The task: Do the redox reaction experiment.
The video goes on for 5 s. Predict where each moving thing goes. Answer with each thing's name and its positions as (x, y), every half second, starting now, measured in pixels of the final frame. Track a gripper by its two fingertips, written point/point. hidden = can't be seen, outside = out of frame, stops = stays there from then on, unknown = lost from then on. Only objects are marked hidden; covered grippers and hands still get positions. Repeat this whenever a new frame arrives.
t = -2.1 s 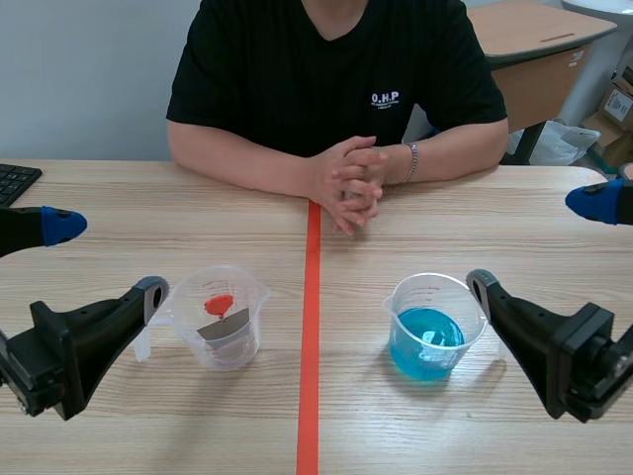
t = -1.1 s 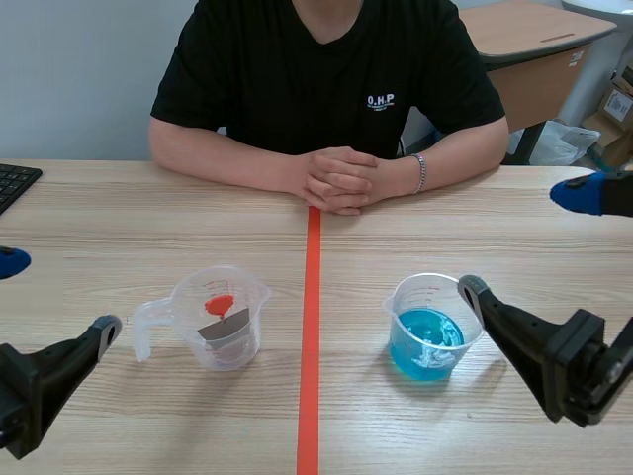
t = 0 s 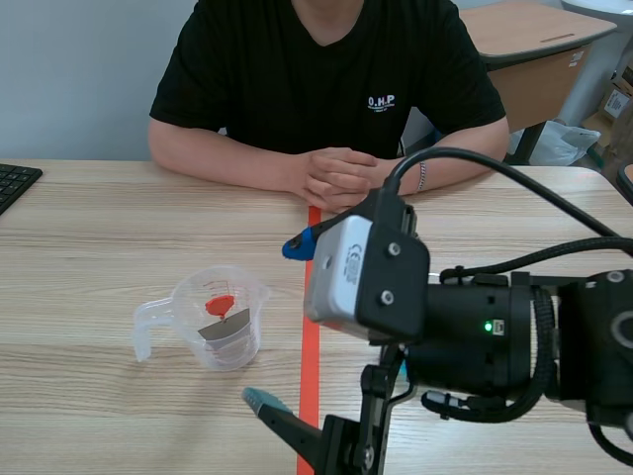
metal plate with red clip: (225, 328) (225, 328) (224, 322) (229, 303) (233, 273) (268, 228) (386, 198) (480, 206) (490, 211) (485, 230) (483, 232)
robot's right gripper: (253, 390)/(289, 259) (204, 356)/(226, 259) (215, 308)/(221, 280) (226, 264)/(226, 260) (222, 213)/(223, 210) (268, 139)/(269, 135) (402, 104)/(404, 100) (528, 112)/(530, 108) (557, 115)/(558, 111) (535, 137)/(537, 134) (531, 142)/(533, 139)

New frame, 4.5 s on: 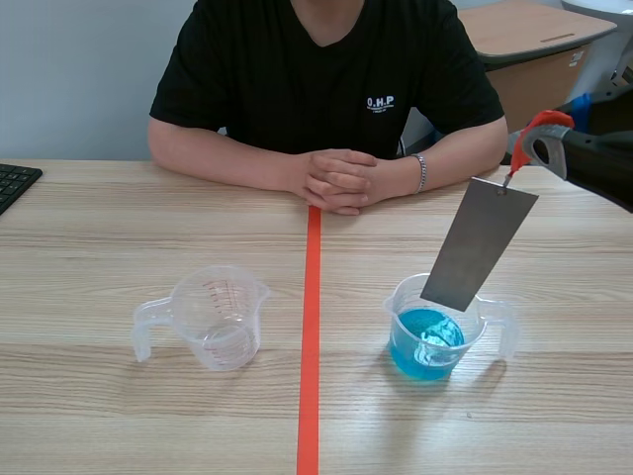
robot's left gripper: outside outside outside (44, 314)/(44, 314) (182, 282)/(182, 282) (283, 267)/(283, 267) (346, 281)/(346, 281) (401, 288)/(401, 288) (414, 280)/(414, 280) (427, 274)/(427, 274) (405, 298)/(405, 298)

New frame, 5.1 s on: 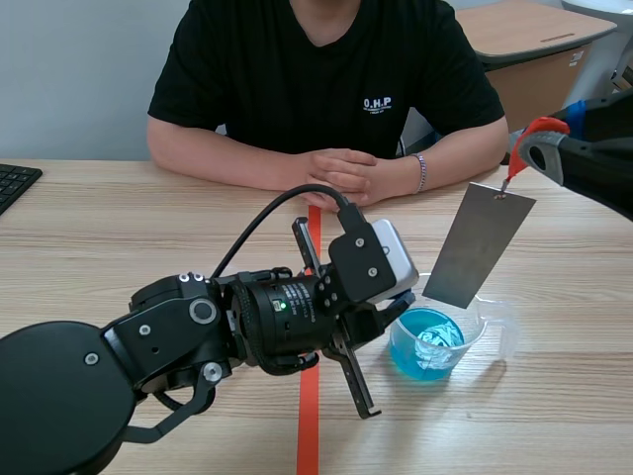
metal plate with red clip: (484, 231) (484, 231) (484, 231) (484, 231) (477, 245) (459, 277) (451, 291) (450, 293) (450, 293) (451, 287) (459, 258)
robot's left gripper: (406, 294)/(406, 294) (403, 281)/(403, 281) (404, 282)/(404, 282) (365, 289)/(365, 289) (238, 292)/(238, 292) (36, 347)/(36, 347) outside outside stops
robot's right gripper: (531, 144)/(533, 141) (531, 144)/(533, 141) (531, 144)/(533, 141) (531, 144)/(533, 141) (511, 170)/(513, 167) (488, 204)/(489, 201) (475, 236)/(476, 234) (474, 234)/(475, 231) (474, 234)/(475, 231) (473, 233)/(474, 231) (486, 201)/(488, 199)

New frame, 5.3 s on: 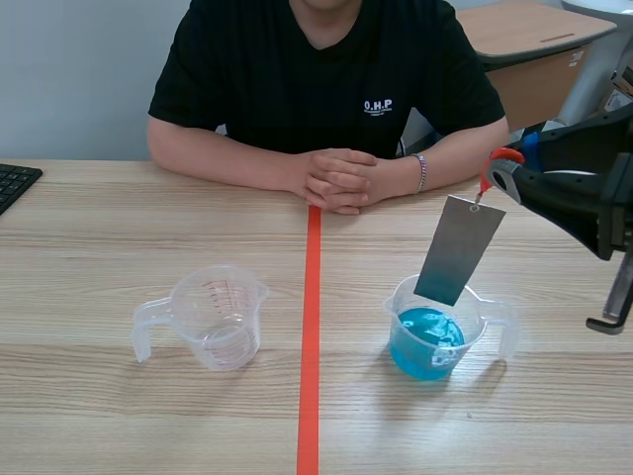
metal plate with red clip: (463, 240) (451, 222) (477, 191) (479, 199) (481, 205) stops
robot's left gripper: outside outside outside outside (63, 329)/(63, 329) (199, 280)/(199, 280) (283, 246)/(283, 246) (346, 274)/(346, 274) (394, 265)/(394, 265) (408, 264)/(408, 264) (390, 277)/(390, 277)
robot's right gripper: (495, 167)/(496, 165) (488, 134)/(490, 131) (533, 91)/(535, 87) (532, 100)/(534, 97) stops

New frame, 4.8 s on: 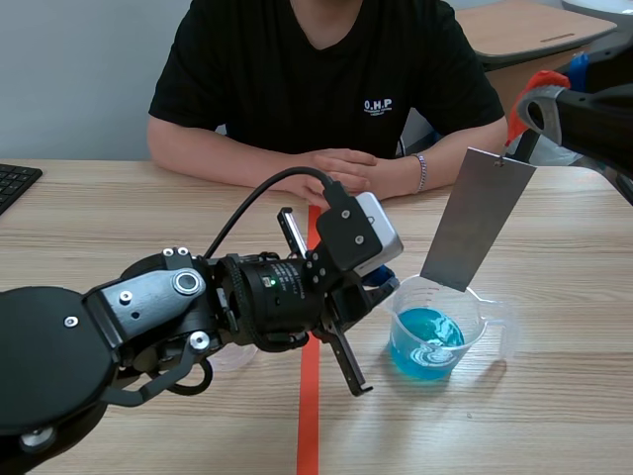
metal plate with red clip: (481, 204) (481, 204) (481, 204) (484, 207) (467, 241) (451, 286) (443, 303) (441, 302) (441, 302) (448, 299) (457, 282)
robot's left gripper: (390, 280)/(390, 280) (394, 276)/(394, 276) (385, 277)/(385, 277) (282, 287)/(282, 287) (105, 354)/(105, 354) outside outside stops
robot's right gripper: (531, 101)/(533, 98) (531, 101)/(533, 98) (531, 101)/(533, 98) (532, 104)/(533, 102) (508, 161)/(509, 158) (472, 235)/(473, 233) (454, 253)/(455, 250) (454, 253)/(455, 251) (454, 253)/(455, 250) (456, 252)/(457, 250) (480, 223)/(481, 220)

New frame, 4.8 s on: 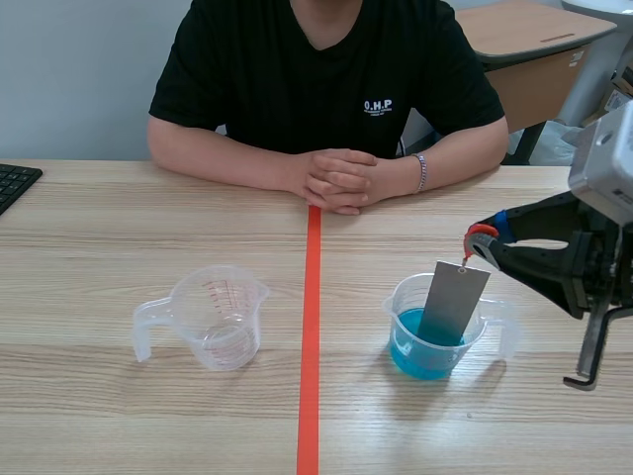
metal plate with red clip: (454, 297) (462, 260) (461, 227) (466, 216) (472, 214) (477, 212) stops
robot's left gripper: outside outside outside (15, 417)/(15, 417) (125, 352)/(125, 352) (230, 286)/(230, 286) (289, 287)/(289, 287) (348, 296)/(348, 296) (359, 282)/(359, 282) (383, 284)/(383, 284) (384, 285)/(384, 285)
robot's right gripper: (473, 239)/(474, 237) (493, 193)/(495, 190) (506, 135)/(508, 131) (512, 124)/(514, 121) (527, 108)/(529, 105) stops

